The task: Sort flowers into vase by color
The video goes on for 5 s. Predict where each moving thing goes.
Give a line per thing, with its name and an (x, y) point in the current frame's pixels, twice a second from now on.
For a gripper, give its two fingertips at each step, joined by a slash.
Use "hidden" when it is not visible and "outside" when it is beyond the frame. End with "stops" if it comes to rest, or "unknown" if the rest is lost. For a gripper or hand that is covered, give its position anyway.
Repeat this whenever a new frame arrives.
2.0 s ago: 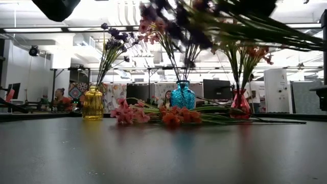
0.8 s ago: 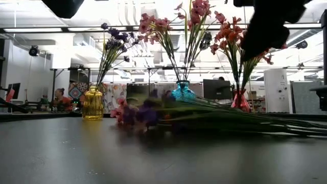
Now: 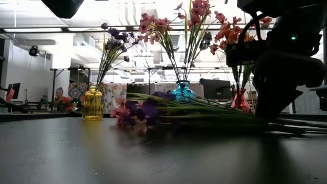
purple flower bunch: (221, 111) (246, 57) (271, 3) (231, 2) (190, 1) (167, 2) (115, 5) (91, 5) (90, 8) (95, 10) (101, 11)
purple flower bunch: (216, 120) (223, 119) (230, 119) stops
left gripper: (64, 18)/(70, 18) outside outside outside outside outside (108, 0)/(104, 0) (99, 1)/(97, 0) (98, 9)/(97, 6) (103, 11)/(102, 8) (109, 12)/(108, 9)
right gripper: (260, 122)/(267, 122) outside outside outside outside outside outside (191, 10)/(190, 6) (191, 11)/(190, 6) (190, 8)/(189, 4) (189, 4)/(187, 1)

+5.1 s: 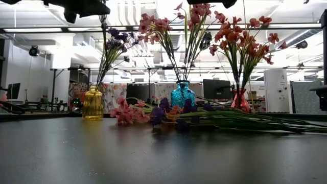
purple flower bunch: (103, 11) (100, 18) (98, 24) (96, 29) (96, 32) (97, 35) (97, 40) (98, 48) (98, 56) stops
left gripper: (110, 12)/(109, 9) (108, 25)/(107, 22) (105, 35)/(103, 32) (102, 41)/(101, 38) (102, 44)/(100, 42) (102, 47)/(101, 44) (103, 49)/(102, 47) (99, 57)/(102, 54) (90, 68)/(100, 66) (81, 74)/(91, 70) (66, 76)/(76, 72)
right gripper: (189, 4)/(187, 1) (189, 3)/(187, 1) (189, 4)/(187, 1) (189, 5)/(188, 1) (190, 6)/(188, 2) (190, 6)/(188, 2) (190, 6)/(188, 2) (190, 6)/(188, 2) (190, 6)/(188, 2) (190, 7)/(188, 3) (191, 10)/(190, 6)

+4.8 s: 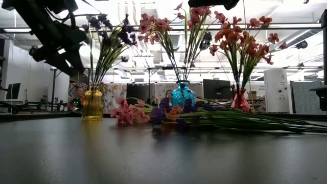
left gripper: (73, 76)/(84, 72) (57, 76)/(67, 73) (50, 77)/(59, 72) (47, 79)/(55, 73) (52, 81)/(60, 75) (61, 84)/(67, 76) (70, 86)/(75, 78) (75, 87)/(80, 78) (77, 87)/(82, 78) stops
right gripper: (190, 7)/(189, 3) (193, 12)/(192, 8) (217, 39)/(215, 36) (232, 53)/(229, 49) (237, 62)/(235, 58) (248, 76)/(245, 73) (258, 91)/(255, 88) (258, 104)/(256, 101) (250, 115)/(248, 112) (245, 119)/(242, 115) (251, 118)/(248, 116)

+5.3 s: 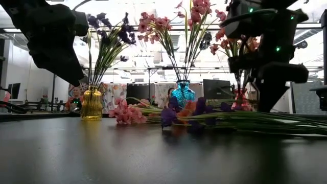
orange flower bunch: (231, 113) (224, 75) (217, 36) (219, 17) (219, 6) (206, 1) (192, 1) (182, 1) (174, 2) (166, 3) (167, 2)
pink flower bunch: (168, 112) (166, 111) (162, 110) (160, 111) (157, 114) stops
left gripper: (78, 86)/(83, 78) (92, 72)/(94, 59) (110, 47)/(108, 29) (125, 27)/(122, 6) outside outside outside outside outside (182, 2)/(179, 0) outside
right gripper: (263, 117)/(260, 114) (248, 86)/(246, 83) (233, 50)/(230, 47) (224, 33)/(221, 29) outside outside outside outside outside outside outside

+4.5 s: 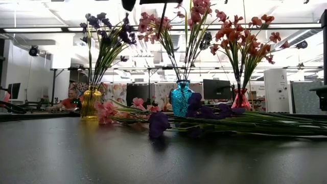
orange flower bunch: (166, 3) (167, 2) (185, 3) (230, 8) (248, 17) (248, 22) (249, 24) (248, 27) (247, 30) (246, 32) (244, 37)
left gripper: (182, 2)/(179, 0) outside outside outside (132, 9)/(134, 6) (130, 11)/(132, 9) (127, 16)/(129, 13) stops
right gripper: outside outside outside (247, 19)/(245, 15) (247, 27)/(245, 24) (248, 33)/(245, 30) (249, 34)/(247, 31) (249, 37)/(246, 34) (247, 42)/(244, 39) (246, 45)/(243, 42) (244, 49)/(241, 46)

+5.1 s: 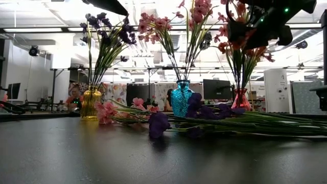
orange flower bunch: (244, 38) (242, 42) (242, 44) (240, 46) (239, 47) (239, 48) (242, 49) (244, 49) (245, 48) (246, 47) (246, 45)
right gripper: (244, 50)/(241, 47) (242, 54)/(239, 51) (243, 58)/(239, 56) (245, 60)/(239, 56) (247, 61)/(238, 56) (253, 63)/(240, 61) (259, 64)/(244, 61) (260, 61)/(247, 58) (264, 61)/(252, 57) (265, 60)/(254, 54) (264, 57)/(254, 50)

